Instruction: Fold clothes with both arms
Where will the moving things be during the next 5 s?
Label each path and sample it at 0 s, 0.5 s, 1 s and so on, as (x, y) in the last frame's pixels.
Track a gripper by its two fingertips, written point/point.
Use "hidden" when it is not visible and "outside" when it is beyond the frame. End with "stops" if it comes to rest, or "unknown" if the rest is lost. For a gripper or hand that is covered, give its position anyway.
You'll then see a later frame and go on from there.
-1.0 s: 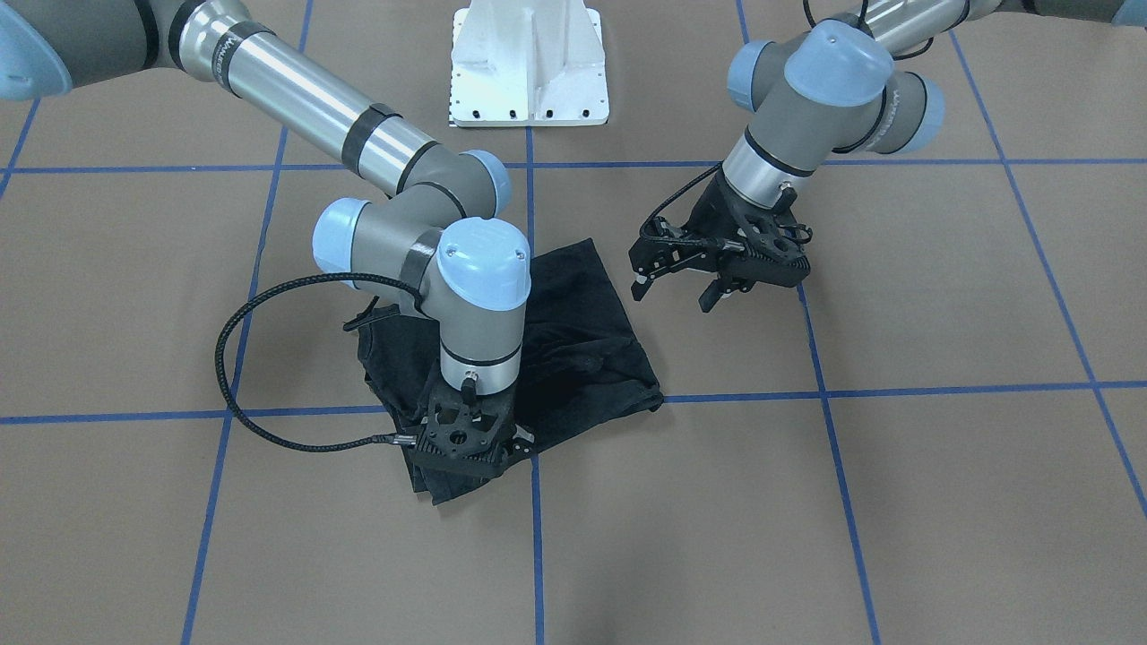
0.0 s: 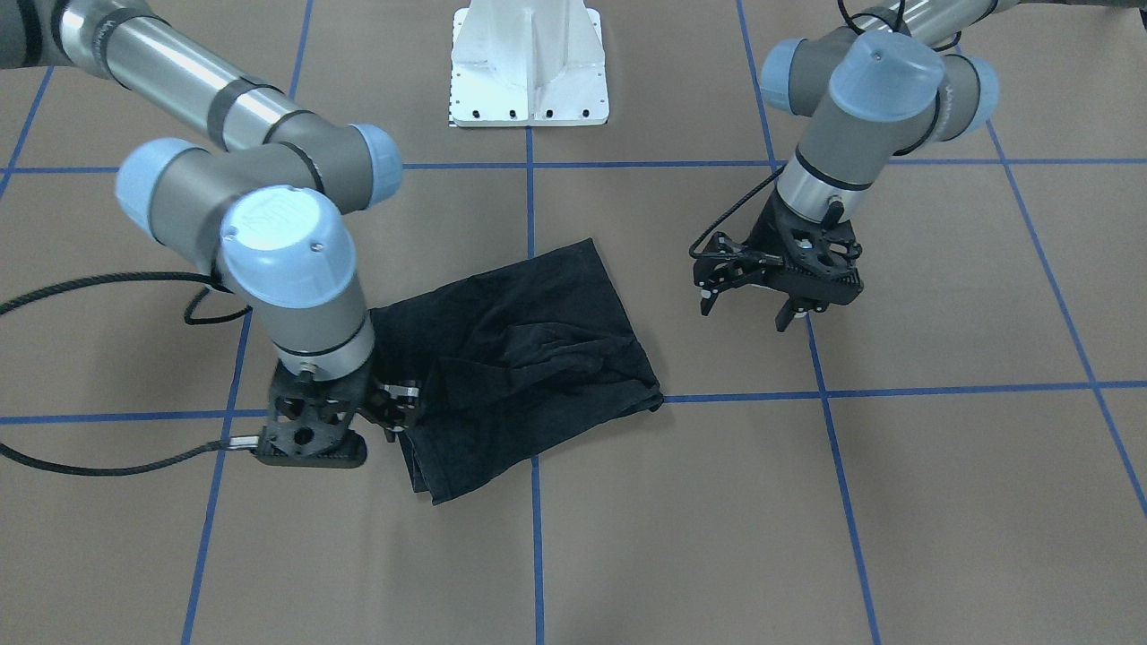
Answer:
robot's left gripper: (775, 328)/(706, 312) (949, 345)/(871, 323) (1099, 318)/(1025, 297) outside/(1107, 273) outside/(1141, 254) outside/(1142, 249) outside/(1142, 242) outside outside outside outside
robot's right gripper: (392, 437)/(345, 435) (194, 360)/(106, 369) outside outside outside stops

